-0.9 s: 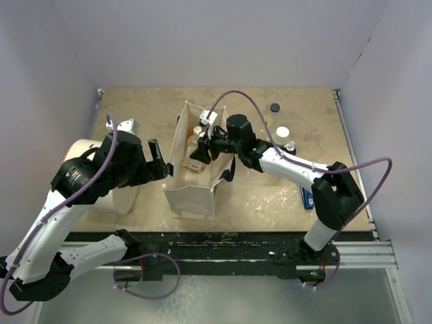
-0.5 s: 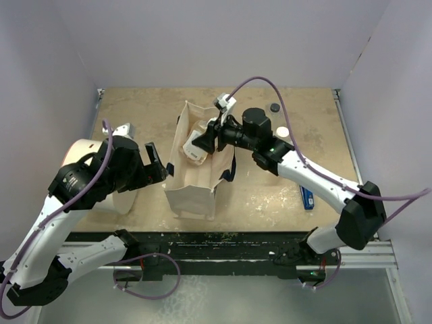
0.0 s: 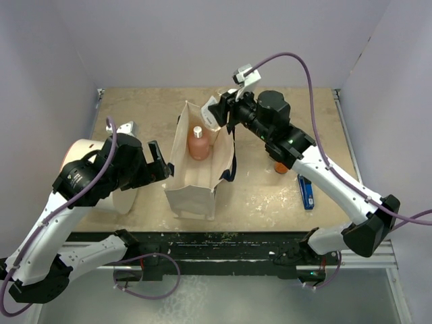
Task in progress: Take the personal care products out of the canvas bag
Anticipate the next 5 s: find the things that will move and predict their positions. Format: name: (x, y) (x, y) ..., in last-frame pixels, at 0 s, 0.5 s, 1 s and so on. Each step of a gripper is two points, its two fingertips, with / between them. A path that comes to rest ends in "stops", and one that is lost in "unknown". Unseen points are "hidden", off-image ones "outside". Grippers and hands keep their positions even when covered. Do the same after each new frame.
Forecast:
clear amber bottle with white cap: (213, 113) (255, 109) (245, 127) (244, 130) (247, 131) stops
robot's left gripper: (144, 178)/(170, 170) (146, 175)/(173, 168) (145, 171)/(173, 166) (146, 170)/(174, 166) (143, 173)/(170, 167) (148, 183)/(174, 177) (151, 184)/(177, 177) (146, 178)/(172, 169) (143, 170)/(170, 162) (142, 162)/(171, 158) (141, 161)/(170, 158)
robot's right gripper: (211, 105)/(223, 98) (250, 96)/(264, 94) (239, 118)/(251, 115) (237, 122)/(248, 119) (234, 125)/(252, 120) (238, 109)/(262, 104) (208, 114)/(229, 100) (193, 137)/(210, 126) (192, 136)/(203, 130) stops

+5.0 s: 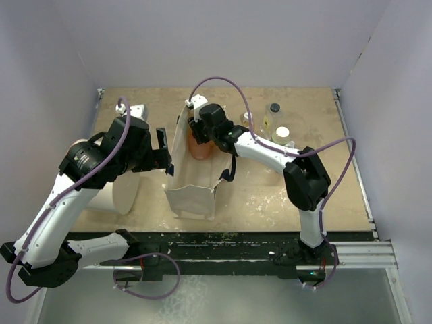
pink pump bottle: (199, 143) (198, 147) (198, 144) (202, 131) (238, 106) (258, 124) (257, 149) (252, 149) stops
robot's left gripper: (141, 161)/(170, 158) (141, 162)/(169, 158) (143, 160)/(171, 155) (150, 157)/(177, 152) (151, 157)/(179, 152) (152, 157)/(179, 153) (152, 157)/(179, 152) (152, 155)/(179, 151) (152, 155)/(179, 150) (154, 154)/(181, 150) (155, 120)/(185, 118)
robot's right gripper: (194, 134)/(201, 130) (194, 137)/(201, 134) (196, 132)/(202, 129) (202, 115)/(209, 113) (240, 88)/(247, 88) (262, 99)/(270, 99) (256, 136)/(263, 134) (250, 139)/(257, 136) (248, 140)/(259, 134) (250, 130)/(273, 122) (288, 97)/(320, 97)

